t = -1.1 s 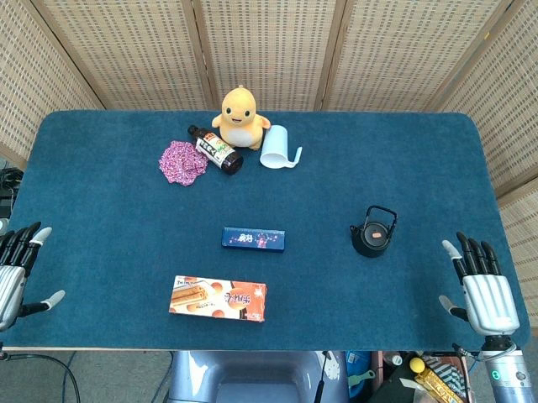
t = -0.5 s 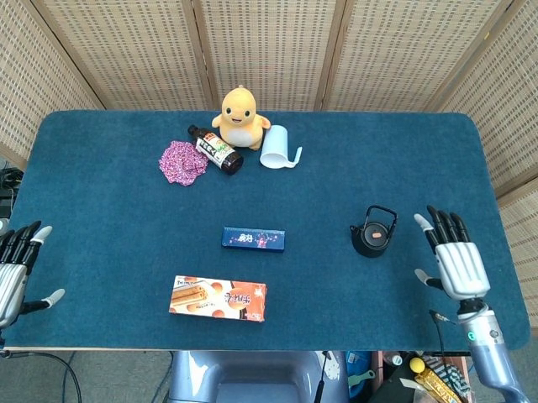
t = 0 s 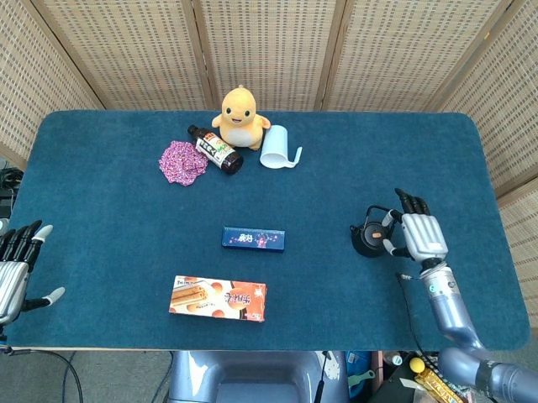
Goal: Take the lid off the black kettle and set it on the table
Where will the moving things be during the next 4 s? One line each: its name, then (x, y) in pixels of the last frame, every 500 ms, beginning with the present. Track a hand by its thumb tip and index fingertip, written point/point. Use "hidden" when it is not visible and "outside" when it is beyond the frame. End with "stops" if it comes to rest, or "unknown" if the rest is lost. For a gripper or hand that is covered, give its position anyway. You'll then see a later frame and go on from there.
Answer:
black kettle lid: (376, 234) (376, 234) (376, 234) (376, 234) (373, 233) (352, 245) (331, 271) stops
right robot hand: (385, 242)/(384, 223) (376, 239)/(374, 228) (377, 241)/(375, 231) (380, 240)/(378, 232) (377, 237)/(377, 229) (358, 250)/(356, 243) (341, 276)/(335, 261) (363, 285)/(353, 239) (411, 293)/(410, 238)

